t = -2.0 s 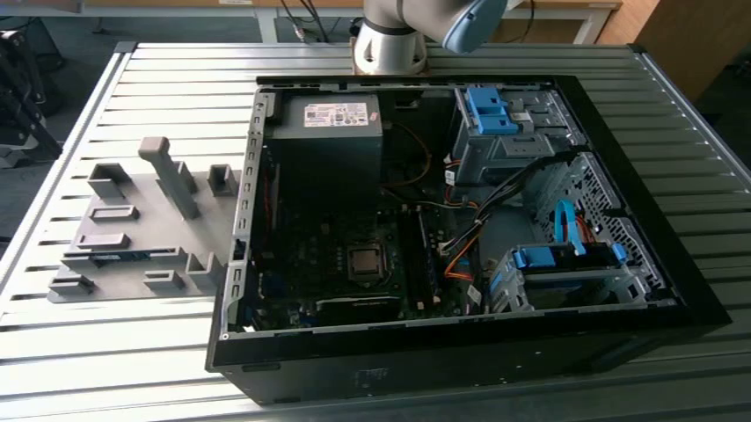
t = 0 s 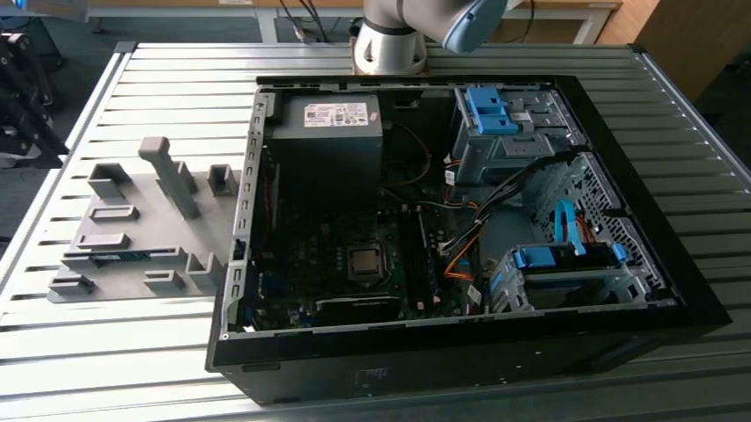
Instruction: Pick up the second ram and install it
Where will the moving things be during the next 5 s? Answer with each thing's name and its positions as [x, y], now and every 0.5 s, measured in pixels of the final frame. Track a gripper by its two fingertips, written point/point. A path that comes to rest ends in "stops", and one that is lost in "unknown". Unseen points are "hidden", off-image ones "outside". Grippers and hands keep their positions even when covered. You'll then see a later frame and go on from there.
gripper: [59, 164]/[54, 176] [65, 167]/[59, 182] [69, 168]/[60, 186] [69, 168]/[60, 186] [69, 168]/[60, 186] [69, 167]/[60, 187] [71, 162]/[57, 191] [71, 162]/[57, 191] [71, 162]/[57, 191] [71, 163]/[58, 192] [75, 168]/[62, 197]

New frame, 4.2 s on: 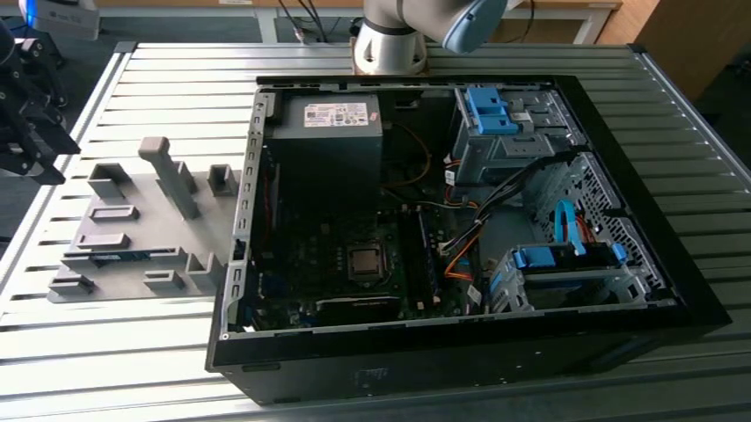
gripper: [71, 163]/[57, 191] [73, 165]/[59, 193] [77, 171]/[64, 199] [82, 177]/[70, 205] [87, 182]/[75, 210] [87, 182]/[75, 211] [88, 184]/[76, 212] [90, 186]/[78, 214] [92, 189]/[81, 216] stops

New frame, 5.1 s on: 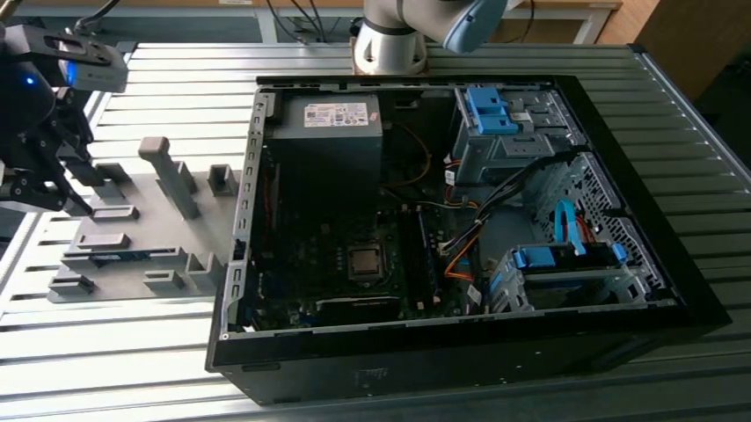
gripper: [96, 193]/[85, 221] [97, 195]/[86, 222] [98, 196]/[88, 223] [101, 200]/[90, 227] [105, 206]/[94, 233] [107, 212]/[97, 239] [110, 218]/[100, 246] [111, 220]/[101, 247] [110, 221]/[100, 248] stops

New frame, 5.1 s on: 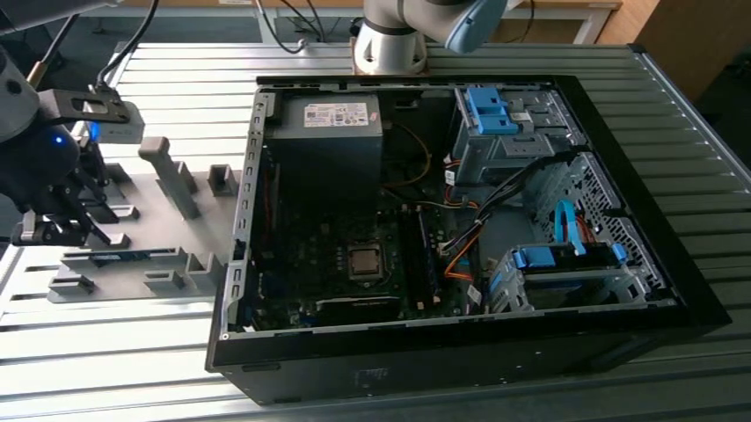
gripper: [112, 227]/[102, 252] [112, 231]/[105, 251] [115, 235]/[108, 255] [116, 240]/[109, 260] [117, 247]/[112, 261] [118, 248]/[113, 262] [118, 248]/[113, 262] [119, 245]/[112, 265] stops

